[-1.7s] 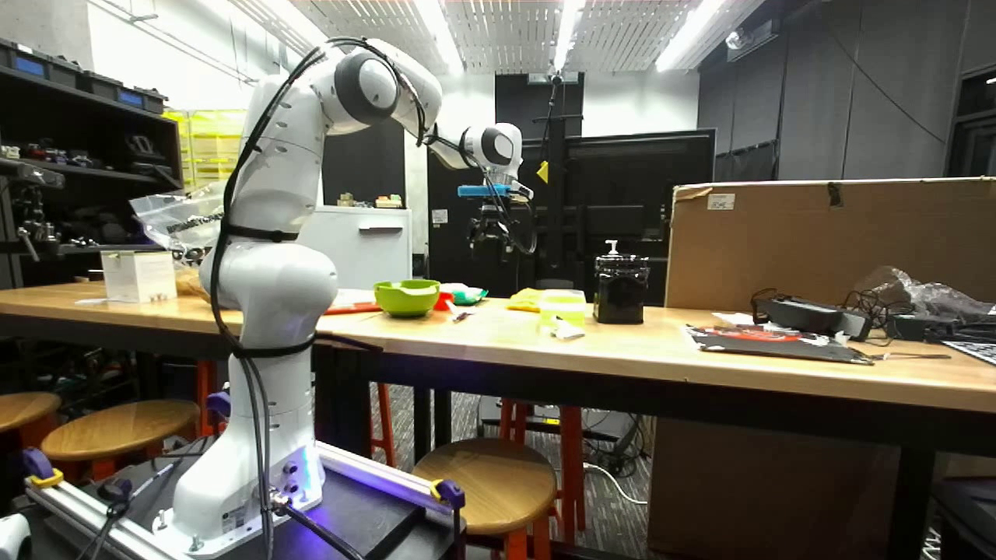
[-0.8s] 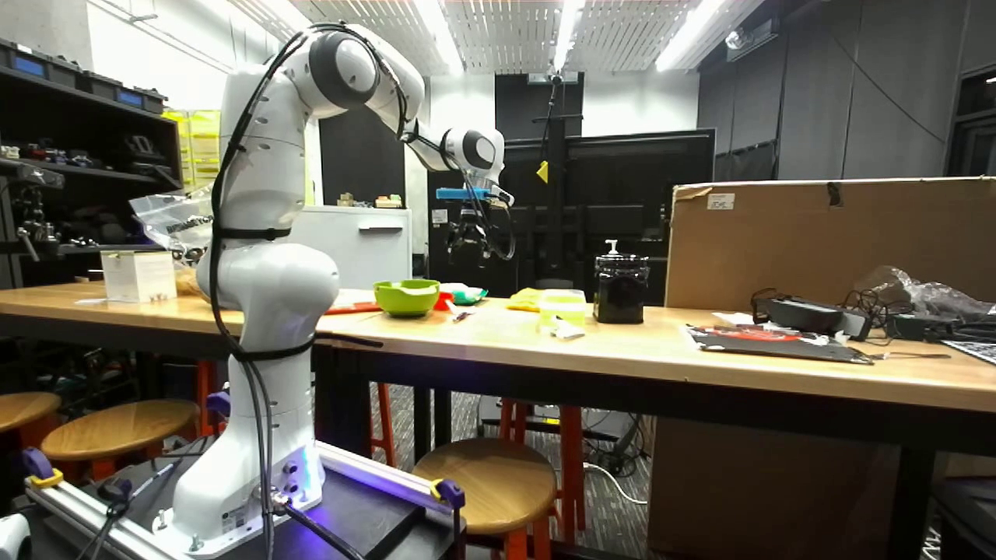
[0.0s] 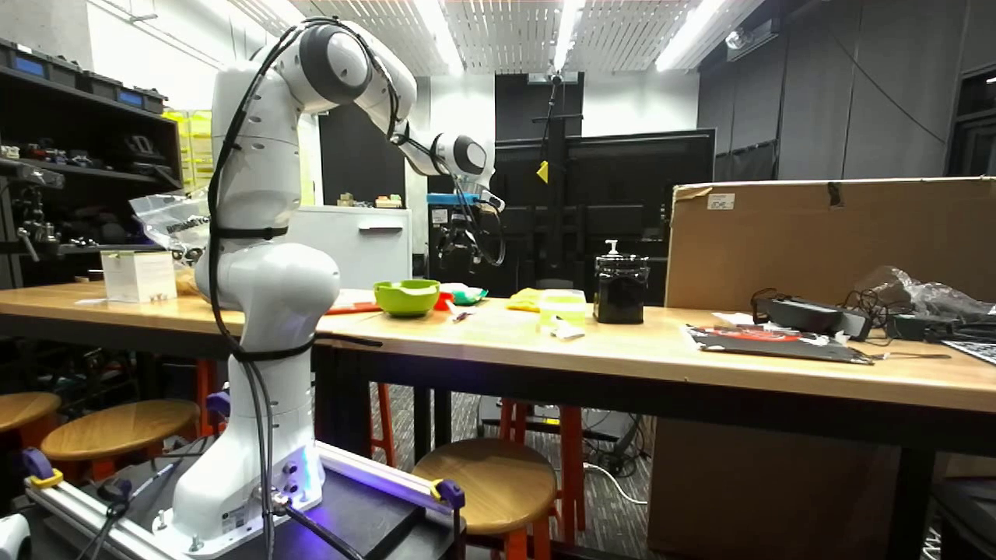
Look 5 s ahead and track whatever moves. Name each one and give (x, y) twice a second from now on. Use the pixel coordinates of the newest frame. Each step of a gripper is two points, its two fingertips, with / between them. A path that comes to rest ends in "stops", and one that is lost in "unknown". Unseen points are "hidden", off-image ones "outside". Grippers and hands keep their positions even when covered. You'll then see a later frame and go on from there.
gripper: (471, 272)/(445, 268) (470, 276)/(443, 271) (471, 280)/(445, 275) (476, 286)/(450, 281) (482, 296)/(455, 289) (482, 301)/(456, 294) (485, 312)/(459, 304) (483, 317)/(460, 310) stops

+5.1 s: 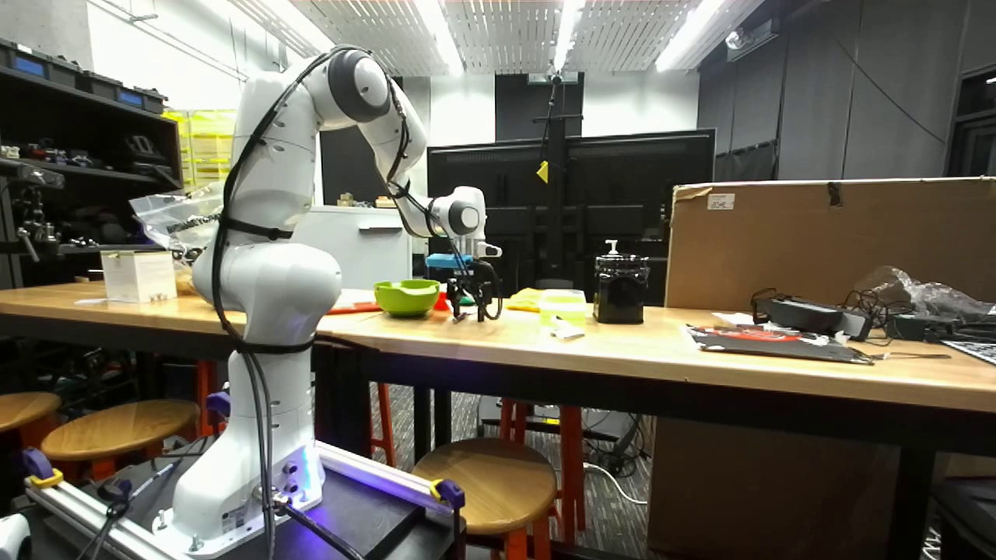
dark-handled spoon: (464, 316) (464, 316) (464, 316) (466, 311) (467, 284) (454, 253) (438, 226) (422, 217) (414, 227) (407, 239) (402, 246)
gripper: (481, 321)/(458, 317) (473, 319)/(459, 316) (467, 317)/(464, 317) (470, 314)/(466, 314) (471, 286)/(468, 286) (462, 255)/(458, 255) (441, 226)/(436, 227) (420, 212)/(416, 213) (418, 230)/(413, 230) (408, 240)/(404, 240) (402, 247)/(398, 246)

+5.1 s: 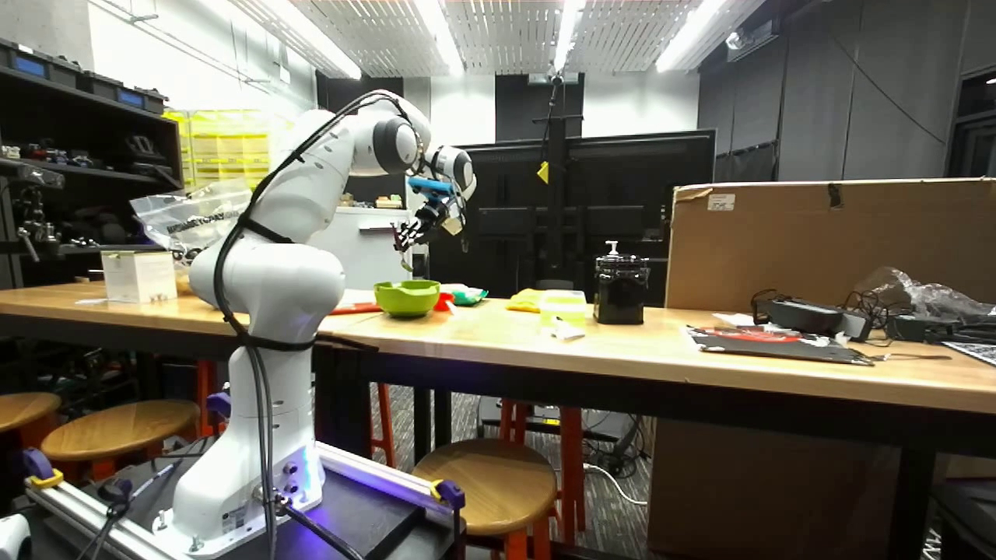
dark-handled spoon: (401, 249) (400, 262) (401, 275) (406, 286) (409, 290) (411, 290) (410, 289) (407, 289) (402, 289) stops
gripper: (401, 249)/(397, 248) (401, 262)/(397, 261) (402, 275)/(398, 274) (406, 286)/(403, 284) (411, 292)/(407, 290) (412, 293)/(409, 291) (413, 288)/(410, 287) (408, 289)/(405, 288) (403, 286)/(399, 285) (397, 283)/(394, 282) (392, 283)/(389, 282)

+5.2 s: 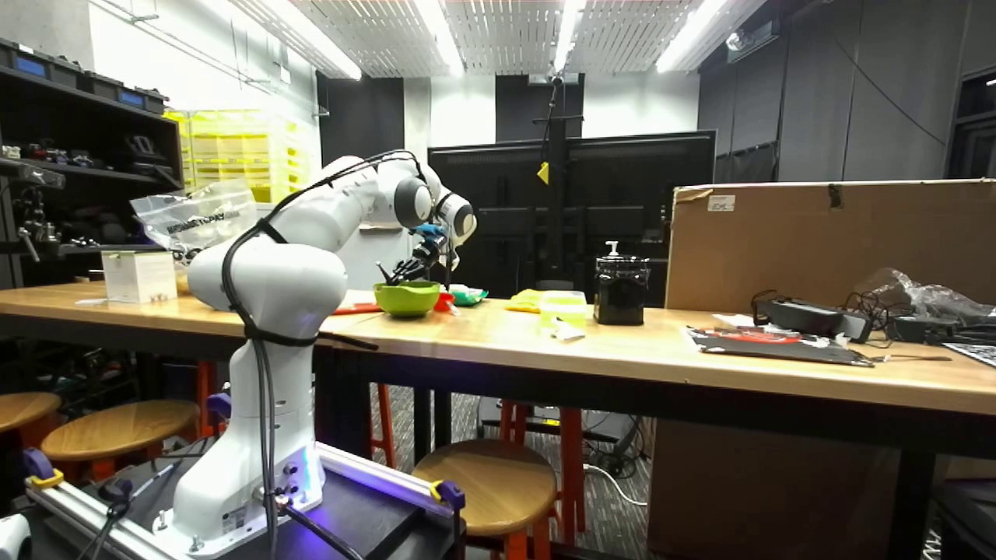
gripper: (392, 284)/(389, 283) (393, 285)/(390, 284) (395, 283)/(392, 282) (393, 282)/(391, 281) (390, 286)/(388, 285) (391, 286)/(388, 285) (398, 287)/(389, 284) (409, 285)/(392, 280) (428, 286)/(408, 282) (457, 286)/(435, 282) (489, 269)/(464, 269)

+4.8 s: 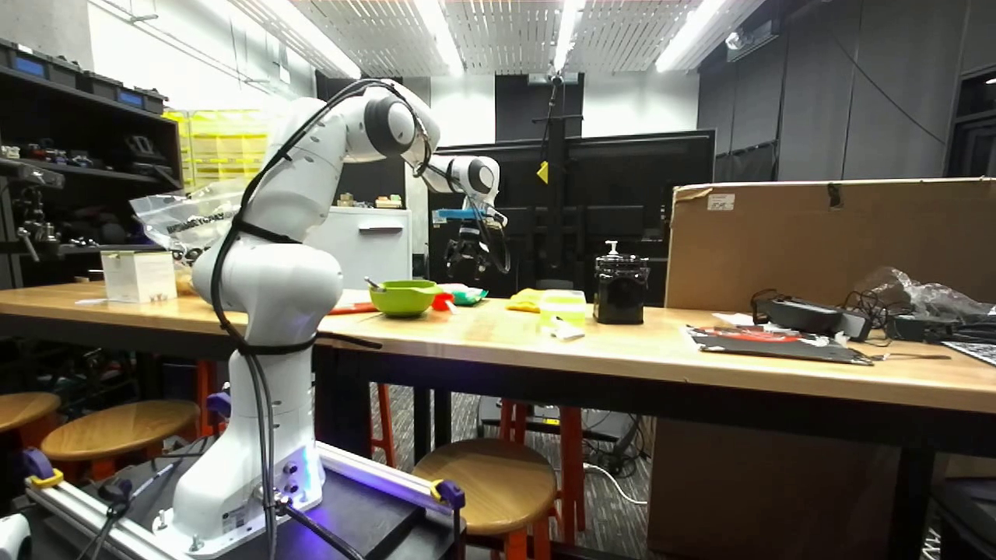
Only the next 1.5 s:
gripper: (477, 278)/(453, 275) (502, 258)/(476, 259) (509, 246)/(482, 247) (483, 233)/(455, 234)

